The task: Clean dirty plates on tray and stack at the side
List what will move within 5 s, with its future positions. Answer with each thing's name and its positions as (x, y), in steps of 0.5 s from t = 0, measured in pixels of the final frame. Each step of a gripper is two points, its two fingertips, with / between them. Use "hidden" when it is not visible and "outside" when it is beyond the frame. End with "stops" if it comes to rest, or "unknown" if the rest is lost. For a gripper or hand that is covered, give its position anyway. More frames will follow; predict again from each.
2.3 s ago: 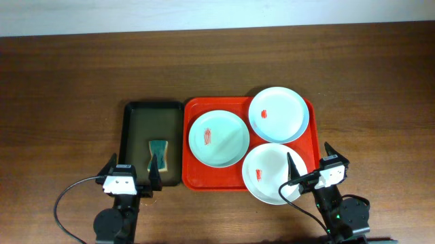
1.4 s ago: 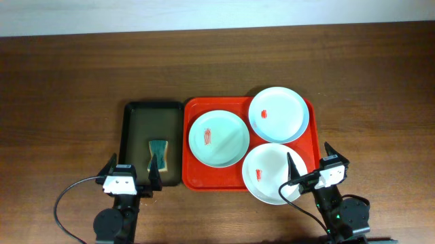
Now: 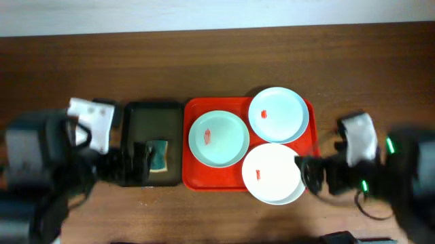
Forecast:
robot's left gripper: (112, 135)/(155, 143) (147, 138)/(147, 138) (154, 148)/(154, 148) (154, 148)/(155, 148) (153, 148)/(155, 148) (153, 149)/(155, 148) (153, 149)/(155, 148) (150, 150)/(155, 149) (149, 150)/(155, 149) (152, 155)/(162, 154) (153, 159)/(162, 158)
robot's right gripper: (296, 158)/(332, 145) (271, 129)/(272, 129) (265, 124)/(273, 126) (249, 132)/(256, 134) (246, 138)/(253, 140) (246, 139)/(253, 141) (246, 140)/(249, 141) stops

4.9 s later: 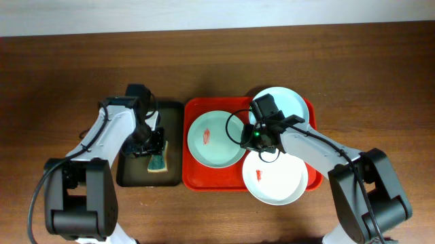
green and yellow sponge: (158, 157) (158, 156) (159, 129) (160, 128) (171, 120) (184, 125) (197, 132) (201, 138) (206, 127) (202, 138) (207, 139)
robot's left gripper: (153, 155)/(161, 154) (158, 157)/(158, 157) (158, 131)/(158, 131) (162, 128)/(162, 128) (170, 122)/(170, 122) (198, 131)/(198, 131) (202, 135)/(202, 135) (202, 140)/(202, 140) (206, 125)/(206, 125) (203, 140)/(203, 140) (206, 126)/(206, 126)

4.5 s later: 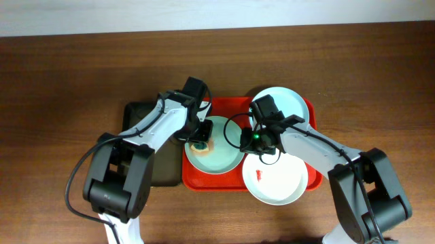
green and yellow sponge: (201, 139) (207, 139) (213, 138) (211, 136) (204, 135) (164, 144) (170, 139) (193, 132) (207, 139) (203, 137) (199, 135)
robot's left gripper: (203, 141)/(203, 141) (206, 126)/(206, 126) (215, 143)/(215, 143) (217, 147)/(217, 147) (206, 135)/(206, 135) (165, 146)/(165, 146) (162, 135)/(162, 135) (205, 135)/(205, 135) (208, 141)/(208, 141) (206, 143)/(206, 143) (201, 138)/(201, 138)

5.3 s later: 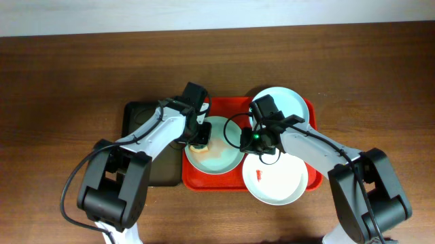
pale green plate: (215, 145) (215, 145) (215, 145) (215, 145) (215, 145) (215, 145) (215, 145) (211, 142) (190, 127) (169, 111) (153, 102)
green and yellow sponge: (200, 138) (200, 139) (201, 139) (178, 129) (162, 152) (160, 159) stops
robot's left gripper: (202, 141)/(202, 141) (214, 138)/(214, 138) (200, 142)/(200, 142) (194, 127)/(194, 127) (159, 152)/(159, 152) (148, 162)/(168, 162) (109, 138)/(143, 128) stops
robot's right gripper: (244, 147)/(244, 147) (244, 147)/(244, 147) (244, 147)/(244, 147) (244, 147)/(244, 147) (244, 147)/(244, 147) (242, 147)/(245, 147) (241, 147)/(247, 148) (242, 146)/(242, 146) (232, 120)/(232, 120) (203, 108)/(203, 108) (179, 92)/(179, 92)

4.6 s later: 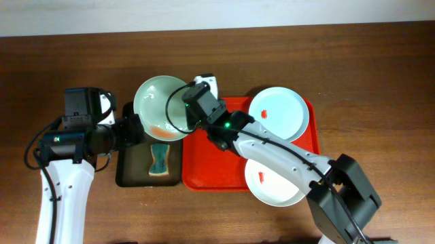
pale green plate: (165, 108) (150, 100) (139, 91) (137, 84) (141, 81) (191, 82) (241, 83) (296, 109) (352, 134) stops
robot's right gripper: (197, 105)/(198, 105) (176, 88)/(176, 87) (170, 73)/(170, 73) (163, 72)/(163, 72) (174, 68)/(174, 68) (189, 86)/(189, 86) (274, 91)/(274, 92) (379, 141)/(379, 141) (373, 152)/(375, 156) (303, 129)/(314, 131) (205, 165)/(208, 163)

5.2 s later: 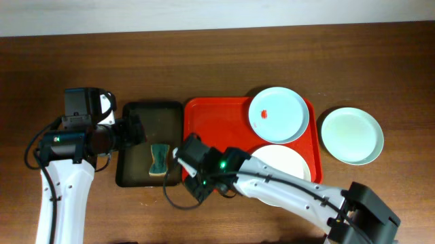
white plate: (278, 176) (278, 176) (278, 176) (278, 176) (278, 176) (278, 176) (278, 176) (277, 175) (254, 160) (229, 155) (229, 156)
robot's right gripper: (192, 187)/(197, 181) (196, 198)/(200, 185) (198, 196)/(200, 188) (198, 194)/(199, 190) (198, 195)/(199, 190) (219, 168)/(247, 149) (306, 168)/(312, 169) (306, 180)/(307, 181) (280, 169)/(280, 169) (258, 162)/(258, 162) (249, 150)/(266, 152)

